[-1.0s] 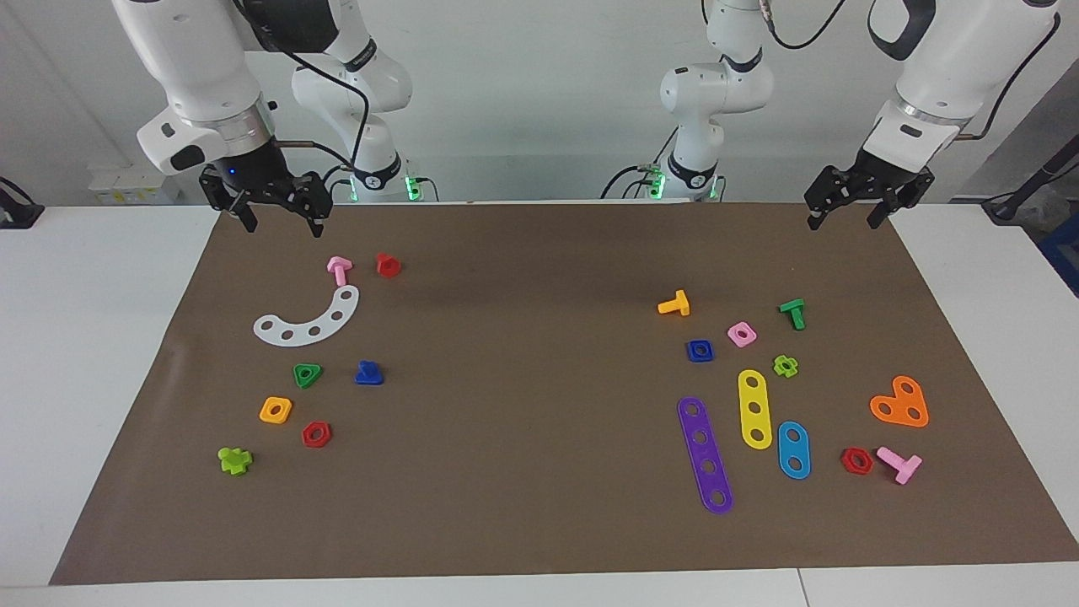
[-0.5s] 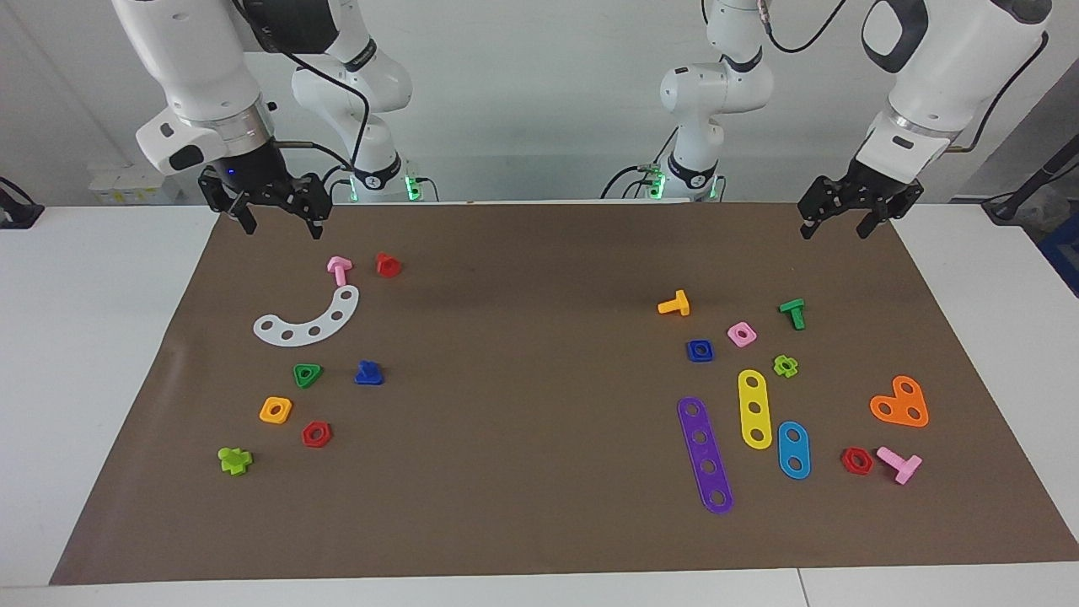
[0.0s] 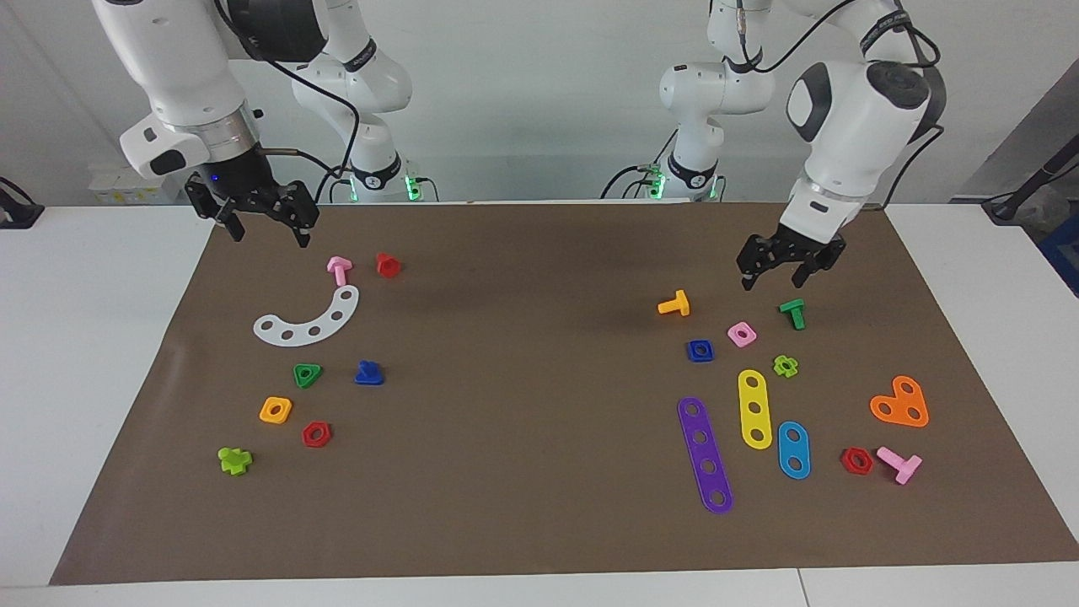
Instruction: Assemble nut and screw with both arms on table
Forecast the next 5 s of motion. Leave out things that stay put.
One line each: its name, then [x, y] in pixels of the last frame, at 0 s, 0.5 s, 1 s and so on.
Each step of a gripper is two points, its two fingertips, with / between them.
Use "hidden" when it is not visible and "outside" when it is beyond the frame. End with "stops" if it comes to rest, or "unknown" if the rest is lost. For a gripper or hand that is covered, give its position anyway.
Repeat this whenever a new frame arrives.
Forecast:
blue triangular-head screw: [369, 373] [369, 373] [369, 373] [369, 373] [370, 372] [389, 369] [461, 354] [531, 338] [548, 345] stops
blue square nut: [700, 351] [700, 351] [700, 351] [700, 351] [700, 351] [700, 351] [704, 352] [711, 356] [693, 357] [647, 348] [572, 337]
robot's left gripper: [752, 285]/[799, 282] [719, 333]/[760, 330] [693, 344]/[731, 342] [687, 352]/[722, 352] [686, 356]/[718, 357] [692, 356]/[713, 357] [695, 357]/[716, 358] [701, 362]/[723, 361] [685, 363]/[707, 360] [638, 355]/[660, 351] [564, 344]/[585, 339]
robot's right gripper: [240, 234]/[301, 240] [263, 286]/[320, 290] [320, 357]/[369, 357] [340, 373]/[383, 371] [358, 374]/[375, 373] [382, 372]/[391, 371] [467, 350]/[477, 350] [531, 339]/[540, 340] [540, 345]/[552, 346] [500, 339]/[546, 345] [391, 316]/[442, 326]

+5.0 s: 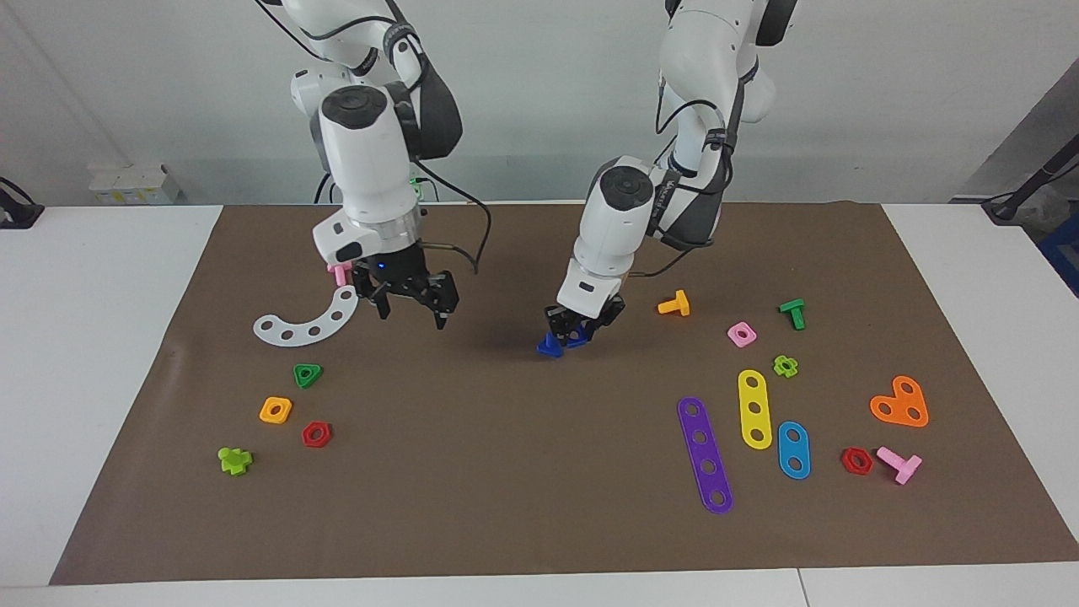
blue square nut: [572, 337] [550, 329] [548, 329] [549, 329] [551, 330] [551, 333] stops
robot's left gripper: [564, 344]/[585, 339] [536, 338]/[557, 333] [535, 337]/[556, 332] [537, 336]/[558, 331] [542, 336]/[563, 331] [542, 338]/[562, 333] [543, 344]/[563, 338] [538, 347]/[570, 338] [608, 356]/[653, 339] [764, 318]/[813, 308] [817, 260]/[866, 255]
robot's right gripper: [391, 316]/[442, 326] [310, 274]/[366, 280] [277, 252]/[338, 254] [280, 255]/[340, 256] [280, 255]/[340, 256] [280, 255]/[340, 256] [280, 255]/[340, 256] [280, 255]/[341, 256] [280, 255]/[341, 256] [280, 255]/[341, 256] [275, 234]/[335, 236]

